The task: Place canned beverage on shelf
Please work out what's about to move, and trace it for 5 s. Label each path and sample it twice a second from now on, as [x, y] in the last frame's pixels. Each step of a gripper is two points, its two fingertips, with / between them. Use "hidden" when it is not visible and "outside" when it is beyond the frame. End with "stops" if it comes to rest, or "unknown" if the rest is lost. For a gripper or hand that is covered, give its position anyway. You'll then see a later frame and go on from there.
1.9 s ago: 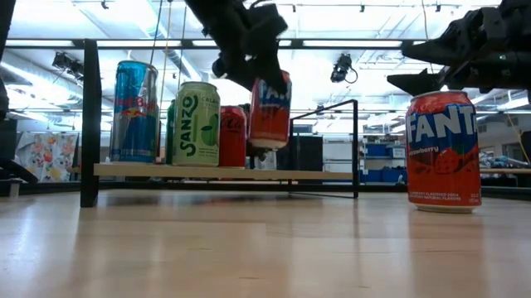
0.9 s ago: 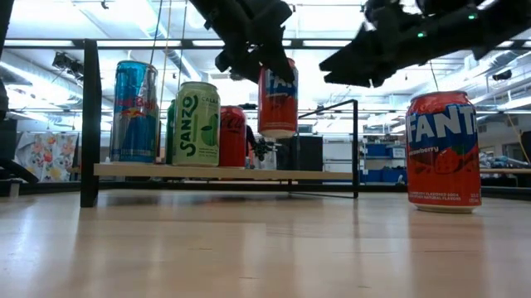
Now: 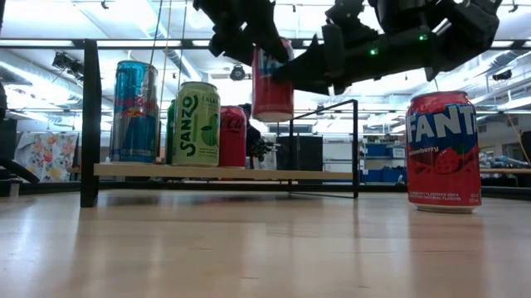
red Fanta can: [273, 79] [272, 78] [270, 79] [269, 87] [268, 95] [257, 113] [250, 128] stops
robot's left gripper: [269, 68]/[285, 58] [270, 68]/[284, 57] [266, 71]/[281, 60] [262, 75]/[279, 63] [227, 55]/[238, 49] [213, 36]/[220, 27] [210, 35]/[218, 24] [212, 37]/[221, 27] [212, 37]/[221, 27] [211, 38]/[220, 26] [214, 41]/[226, 29]
robot's right gripper: [274, 75]/[284, 84] [253, 79]/[261, 91] [254, 80]/[260, 92] [255, 87]/[260, 98] [254, 88]/[261, 98] [234, 112]/[244, 118] [231, 131]/[243, 134] [231, 128]/[244, 132] [239, 95]/[250, 103] [266, 59]/[270, 72] outside/[328, 30]

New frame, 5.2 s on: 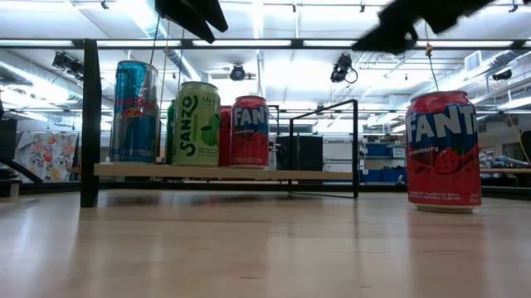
red Fanta can: [443, 151] [443, 151] [443, 151] [444, 151] [441, 147] [431, 135] [421, 123] [365, 103] [325, 106] [308, 112] [302, 126]
robot's left gripper: [214, 42]/[226, 31] [214, 42]/[226, 32] [214, 43]/[226, 31] [214, 43]/[226, 32] [214, 45]/[226, 33] [212, 47]/[223, 34] [207, 51]/[214, 39] [206, 54]/[211, 45] [195, 59]/[192, 53] [194, 44]/[187, 40] [186, 25]/[180, 13]
robot's right gripper: [378, 21]/[352, 50] [414, 77]/[388, 89] [431, 89]/[404, 104] [430, 118]/[405, 130] [457, 152]/[417, 158] [464, 161]/[428, 165] [444, 139]/[393, 134] [377, 108]/[341, 102] [338, 122]/[309, 115] [318, 119]/[295, 114] [308, 130]/[285, 126]

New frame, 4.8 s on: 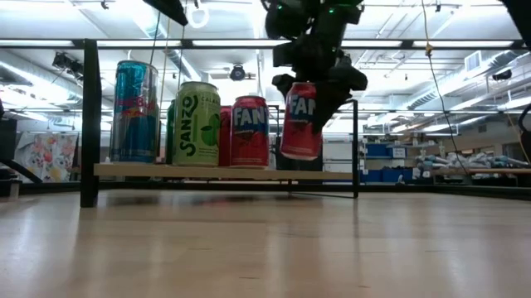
red Fanta can: [303, 122] [300, 132] [303, 132] [301, 135] [300, 137] [299, 137] [293, 135] stops
robot's left gripper: [187, 26]/[182, 15] [185, 25]/[180, 14] [186, 25]/[180, 14] [186, 25]/[180, 14] [184, 26]/[179, 15] [184, 27]/[178, 15] [184, 27]/[178, 16] [183, 27]/[177, 17] [182, 28]/[177, 17] [189, 24]/[185, 12] [188, 14]/outside
robot's right gripper: [315, 129]/[291, 126] [310, 138]/[287, 135] [311, 136]/[292, 137] [310, 137]/[288, 136] [315, 141]/[292, 133] [315, 140]/[289, 131] [310, 138]/[282, 128] [312, 138]/[283, 127] [310, 117]/[283, 105] [309, 74]/[297, 66] [328, 28]/[323, 33]

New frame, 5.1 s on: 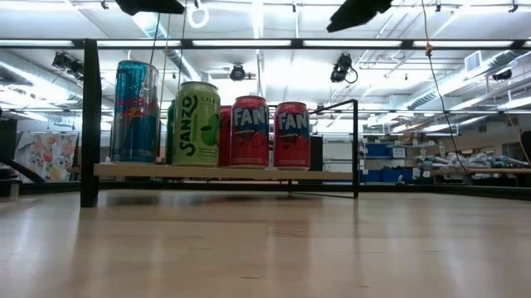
robot's left gripper: [186, 11]/outside outside outside outside outside outside outside [125, 2]/outside [111, 23]/outside [86, 25]/outside [22, 24]/outside
robot's right gripper: [332, 22]/[328, 30] [361, 9]/[358, 32] [404, 10]/[397, 40] [419, 19]/[410, 53] [411, 45]/[404, 78] [408, 52]/[404, 83] [414, 35]/[404, 68] stops

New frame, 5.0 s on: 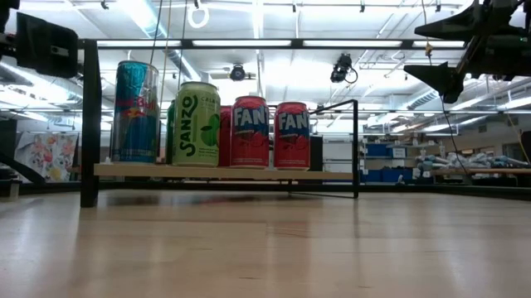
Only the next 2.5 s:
robot's left gripper: [22, 24]/outside [72, 35]/outside stops

